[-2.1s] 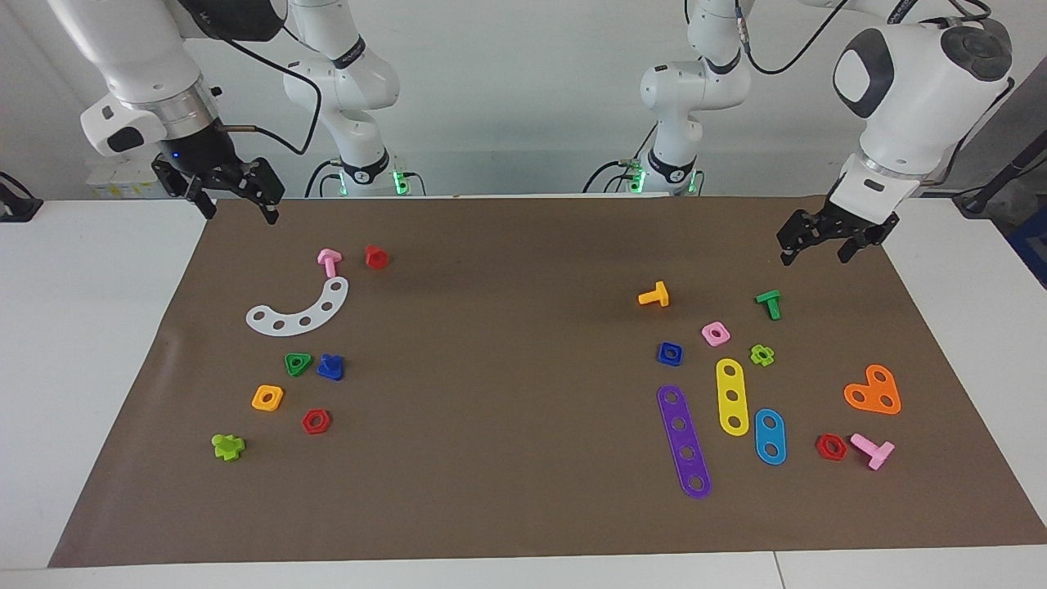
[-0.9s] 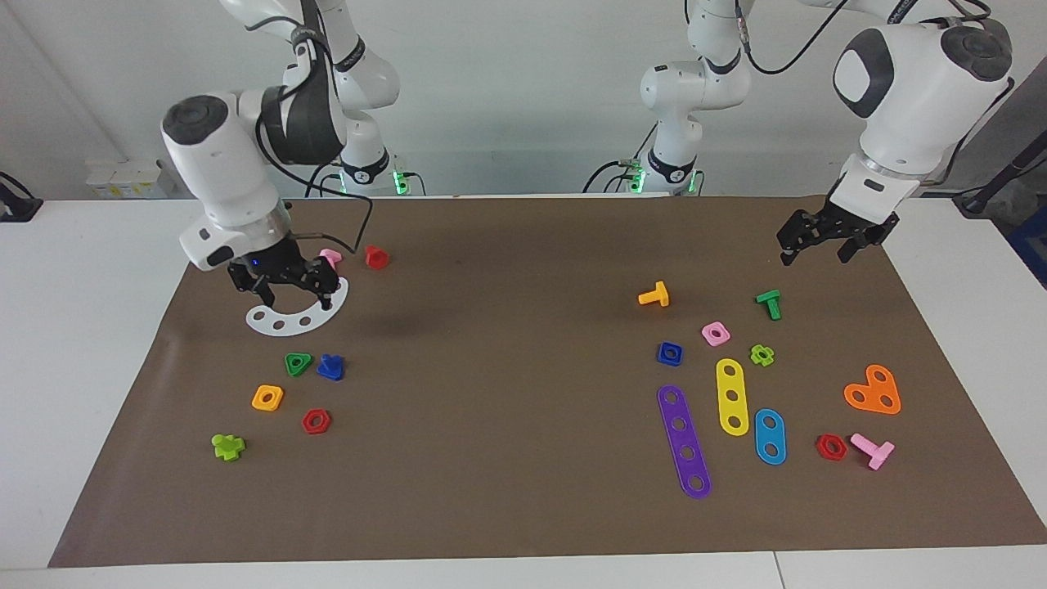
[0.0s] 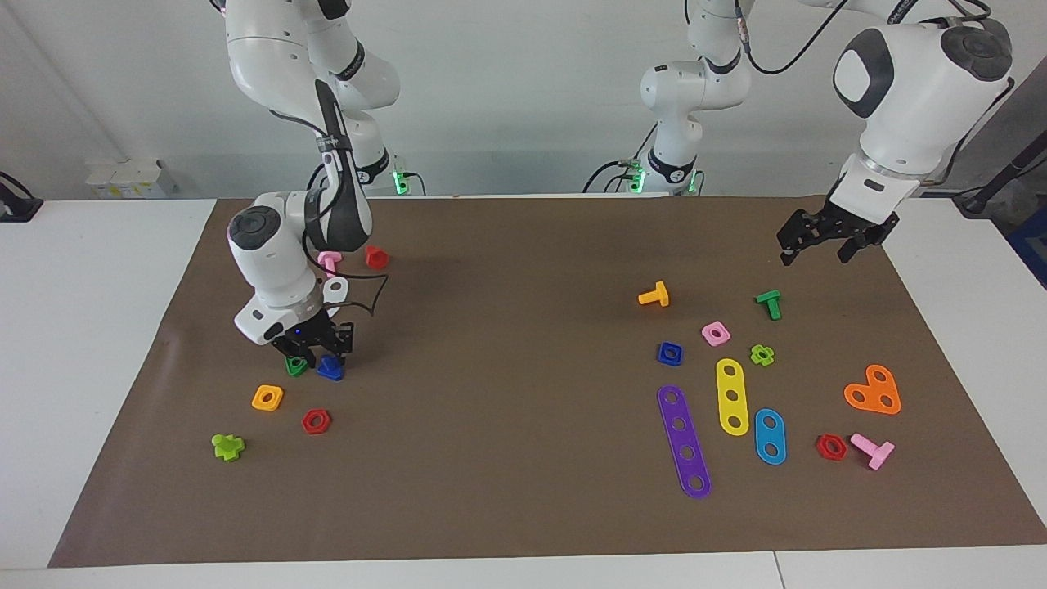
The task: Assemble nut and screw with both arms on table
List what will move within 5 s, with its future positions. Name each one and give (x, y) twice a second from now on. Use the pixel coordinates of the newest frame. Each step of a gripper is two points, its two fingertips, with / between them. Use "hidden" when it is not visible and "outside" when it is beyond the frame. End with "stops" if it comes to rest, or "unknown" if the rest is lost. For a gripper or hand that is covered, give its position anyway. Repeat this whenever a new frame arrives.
blue plastic screw: (330, 366) (330, 366) (330, 366) (335, 365) (390, 358) (475, 356) (522, 363) (533, 360) stops
robot's left gripper: (790, 261)/(843, 257) (790, 261)/(843, 257) (790, 261)/(843, 257) (790, 261)/(843, 257) (790, 261)/(843, 257) (790, 261)/(843, 257) (790, 261)/(843, 257) (790, 261)/(843, 257) (788, 260)/(841, 257) (781, 262)/(835, 259) (721, 281)/(772, 284)
robot's right gripper: (313, 364)/(342, 361) (315, 366)/(339, 364) (321, 366)/(335, 365) (324, 366)/(333, 366) (370, 354)/(381, 354) (485, 347)/(495, 348) (521, 361)/(530, 363) (533, 355)/(542, 357) (519, 355)/(549, 361) (415, 340)/(463, 353) (285, 291)/(337, 307)

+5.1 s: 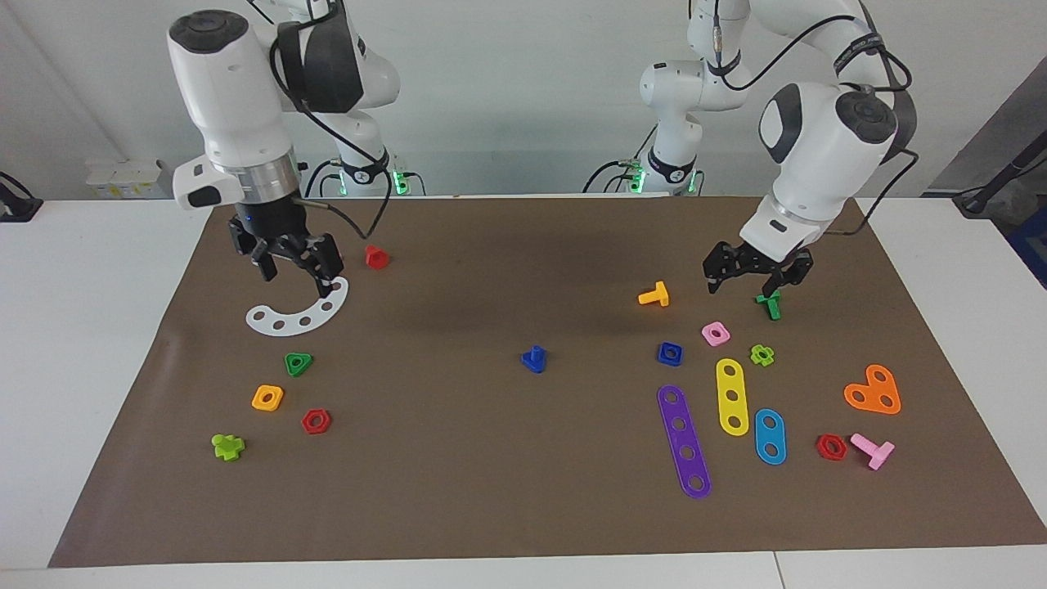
blue square nut: (669, 353) (669, 353) (669, 353) (669, 353) (669, 353) (669, 353) (670, 353) (669, 353) (609, 338) (566, 336) (542, 340)
robot's left gripper: (714, 292)/(764, 295) (687, 318)/(734, 325) (661, 343)/(704, 351) (650, 349)/(689, 359) (654, 348)/(686, 358) (658, 349)/(684, 357) (661, 350)/(682, 357) (657, 349)/(680, 353) (596, 336)/(618, 335) (548, 333)/(570, 331) (528, 339)/(550, 337)
robot's right gripper: (273, 277)/(325, 293) (229, 217)/(279, 233) (209, 214)/(264, 224) stops

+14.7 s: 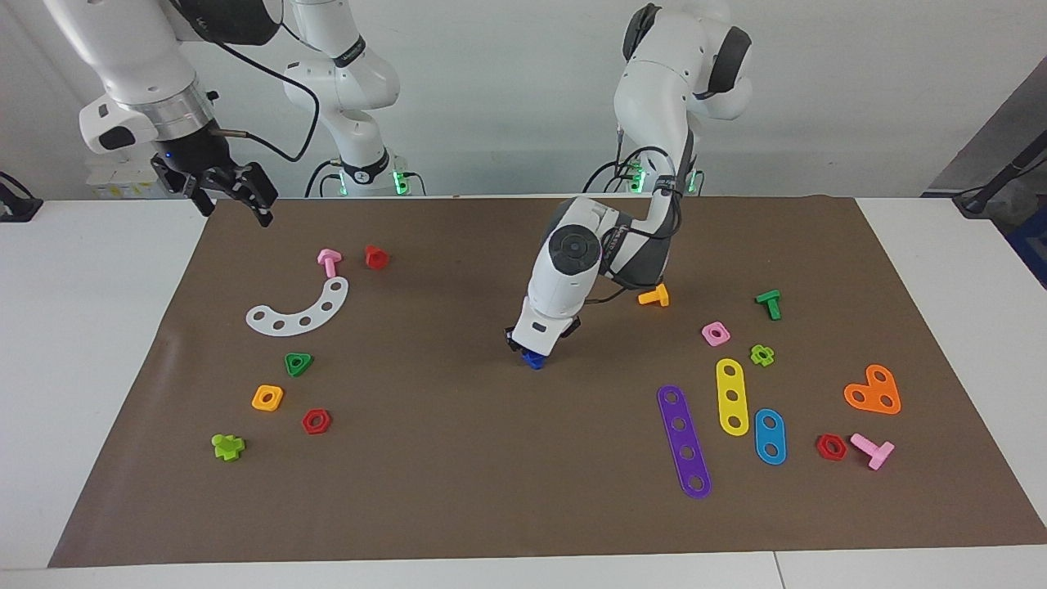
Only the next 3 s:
robot's left gripper: (524, 351)/(545, 345) (517, 354)/(560, 342) (640, 341)/(686, 328) (767, 297)/(819, 285) (796, 228)/(851, 222) (791, 208)/(845, 208) (793, 209)/(848, 207)

